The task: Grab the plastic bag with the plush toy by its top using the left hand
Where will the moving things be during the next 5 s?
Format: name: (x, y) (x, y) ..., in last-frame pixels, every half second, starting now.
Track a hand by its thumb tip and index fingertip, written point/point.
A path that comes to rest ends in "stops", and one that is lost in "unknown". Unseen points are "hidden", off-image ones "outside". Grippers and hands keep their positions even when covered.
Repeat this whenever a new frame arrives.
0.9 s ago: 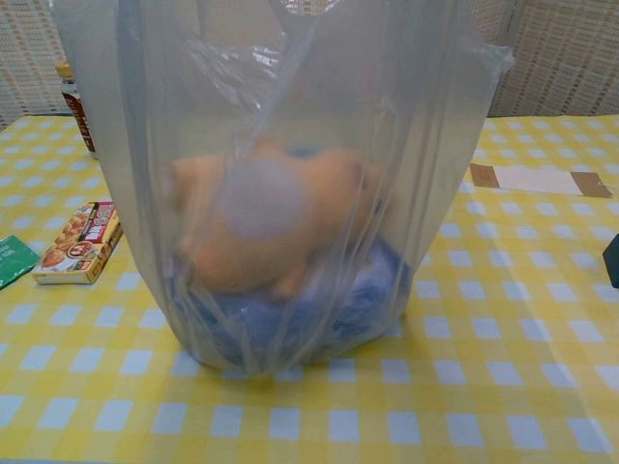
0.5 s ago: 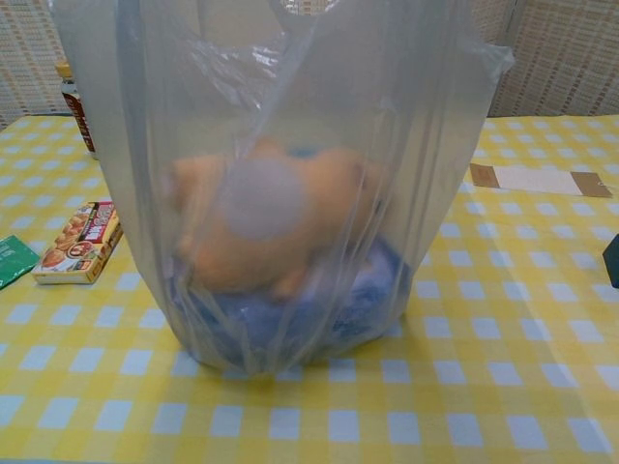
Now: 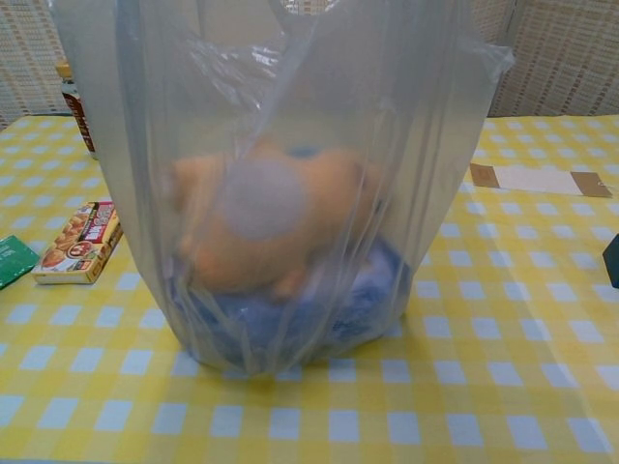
translucent plastic bag: (282, 174) (282, 174) (280, 174) (278, 174) (278, 174) (275, 175) (279, 177) (295, 180) (306, 184) (310, 185) (312, 186)
black five-fingered robot hand: outside outside outside outside outside (106, 0)/(174, 0) (143, 0)/(210, 0) (205, 0)/(275, 0) (266, 0)/(337, 0) (339, 0)/(411, 0) (396, 0)/(470, 0)

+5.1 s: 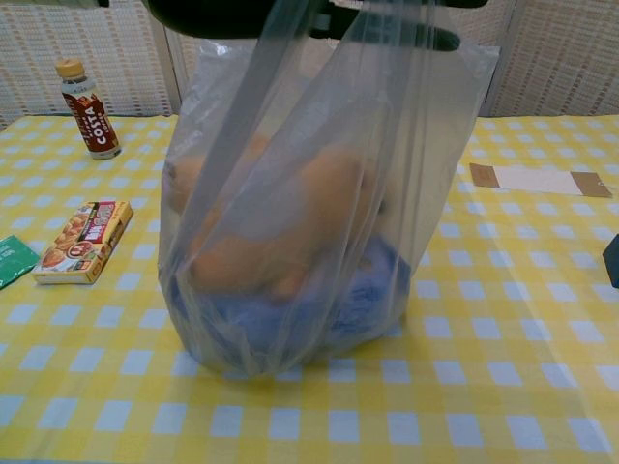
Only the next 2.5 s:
translucent plastic bag: (312, 187) (321, 184) (336, 183) (344, 187) (319, 187) (288, 153)
orange plush toy: (274, 215) (275, 214) (284, 216) (293, 224) (290, 225) (279, 171)
blue tissue pack: (289, 299) (291, 299) (300, 301) (308, 307) (304, 306) (292, 264)
black five-fingered robot hand: (406, 0)/(482, 0) (440, 0)/(508, 0) (491, 0)/(562, 0) (522, 0)/(590, 0) outside outside

